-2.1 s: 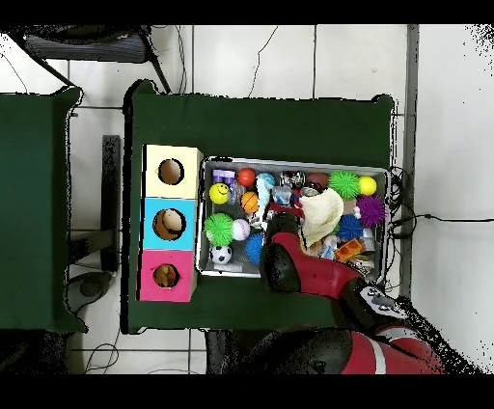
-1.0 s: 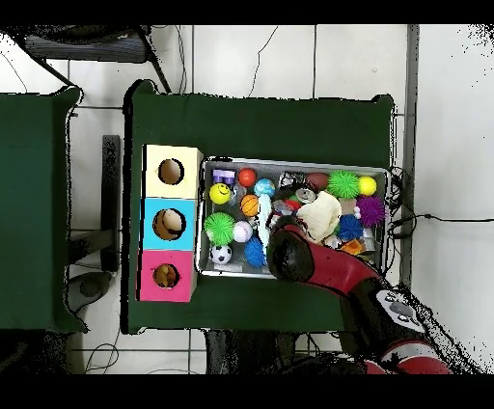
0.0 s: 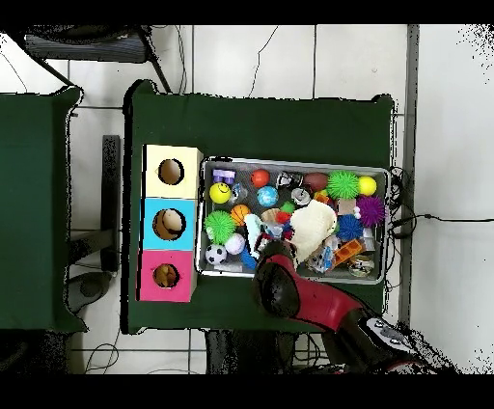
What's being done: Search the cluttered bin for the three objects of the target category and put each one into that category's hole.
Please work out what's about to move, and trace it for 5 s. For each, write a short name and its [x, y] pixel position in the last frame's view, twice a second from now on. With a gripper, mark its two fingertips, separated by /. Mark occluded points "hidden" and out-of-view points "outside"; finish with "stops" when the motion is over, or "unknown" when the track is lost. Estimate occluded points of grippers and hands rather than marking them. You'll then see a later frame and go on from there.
light blue cloth: [254, 234] [252, 239] [253, 239] [250, 246] [247, 253] [244, 257] [238, 259] [233, 260] stops
cream cloth: [311, 230] [309, 234] [309, 234] [306, 238] [300, 240] [295, 241] [290, 242] [284, 243] stops
small bottle with blue label: [272, 234] [269, 240] [269, 241] [266, 249] [261, 255] [255, 259] [250, 262] hidden hidden [206, 291] [206, 291]
red ball: [260, 178] [271, 180] stops
globe ball: [267, 196] [267, 202] [263, 205] [263, 205] [266, 204] stops
robot gripper: [265, 238]/[276, 241] [262, 244]/[273, 247] [262, 245]/[273, 248] [257, 252]/[268, 255] [251, 258]/[261, 263] [246, 261]/[256, 267] [237, 267]/[246, 274] [218, 280]/[225, 291] [208, 284]/[212, 305] [217, 272]/[218, 295] [221, 267]/[221, 290]

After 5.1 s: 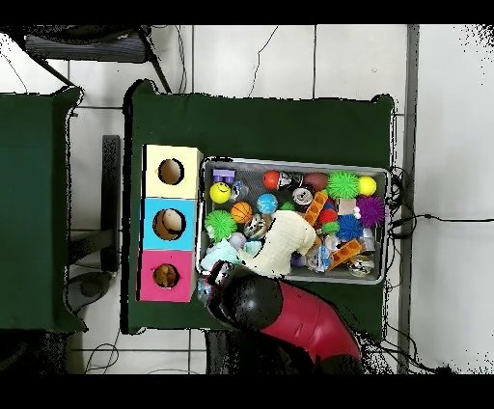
light blue cloth: [231, 260] [231, 260] [231, 260] [231, 260] [232, 260] [232, 260] [231, 259] [233, 259] [237, 257] [242, 255] [244, 255]
cream cloth: [282, 243] [282, 243] [282, 243] [282, 243] [285, 242] [286, 239] [285, 236] [287, 233] [288, 231] [295, 233] [315, 232]
clear plastic bottle: [237, 192] [237, 192] [237, 192] [237, 192] [237, 192] [242, 190] [251, 185] stops
robot gripper: [222, 266]/[222, 290] [231, 243]/[232, 266] [245, 229]/[247, 252] [260, 227]/[261, 250] [266, 229]/[267, 251] [268, 229]/[271, 247] [268, 230]/[271, 238] [273, 227]/[275, 233] [285, 221]/[288, 227] [306, 215]/[308, 221] [327, 212]/[329, 218]

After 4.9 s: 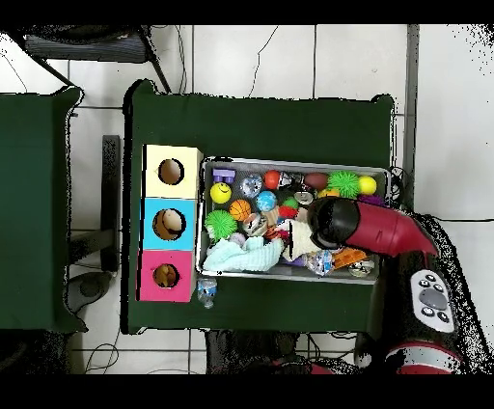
cream cloth: [310, 232] [335, 231] [345, 228] [350, 221] stops
robot gripper: [321, 212]/[323, 218] [353, 210]/[354, 216] [365, 207]/[365, 223] [360, 208]/[358, 231] [343, 211]/[342, 234] [324, 212]/[323, 235] [310, 212]/[309, 235] [289, 215]/[288, 238] [276, 217]/[274, 240] [273, 217]/[270, 240] [271, 220]/[266, 241]

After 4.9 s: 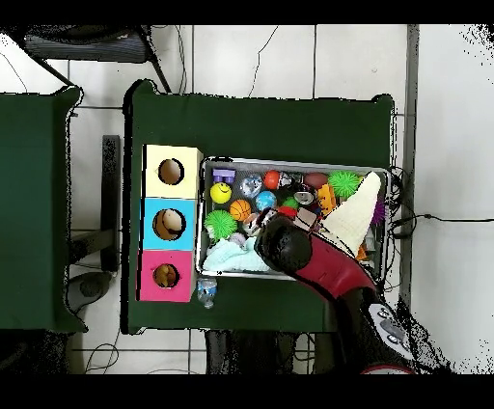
light blue cloth: [244, 255] [244, 256] [246, 257] [252, 256] [253, 255] [254, 255] [254, 255] [252, 256] [249, 257] [244, 258] [243, 258]
robot gripper: [270, 219]/[266, 241] [274, 223]/[267, 243] [279, 225]/[272, 245] [286, 223]/[278, 243] [287, 219]/[280, 239] [287, 215]/[279, 236] [282, 218]/[275, 238] [276, 227]/[268, 247] [271, 232]/[263, 252] [264, 233]/[256, 253] [260, 231]/[252, 251]

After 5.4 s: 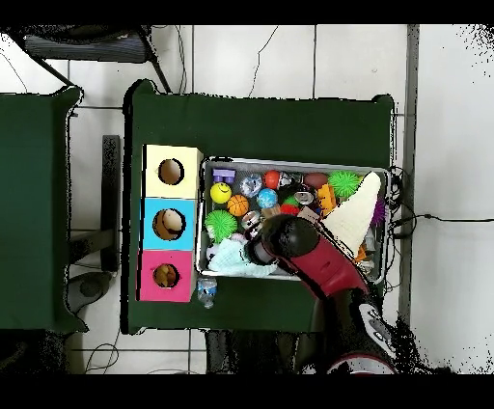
robot gripper: [258, 228]/[250, 248] [262, 221]/[254, 241] [266, 213]/[258, 233] [272, 208]/[264, 228] [279, 208]/[271, 228] [282, 213]/[274, 233] [281, 217]/[274, 236] [278, 221]/[270, 239] [280, 220]/[272, 238] stops

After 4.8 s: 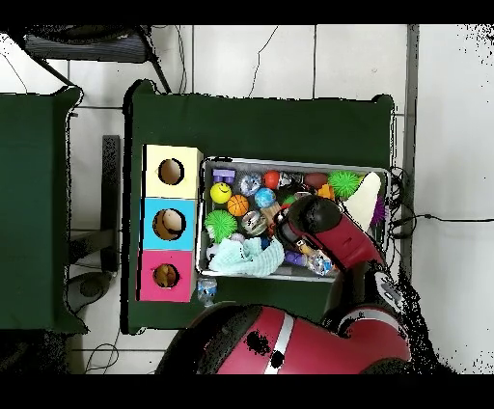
robot gripper: [279, 221]/[272, 236] [273, 221]/[268, 233] [267, 215]/[262, 227] [257, 211]/[253, 223] [244, 213]/[239, 225] [233, 217]/[228, 229] [215, 221]/[210, 233] [182, 228]/[177, 240] [170, 242]/[165, 255] [171, 259]/[166, 271] [153, 279]/[148, 292]

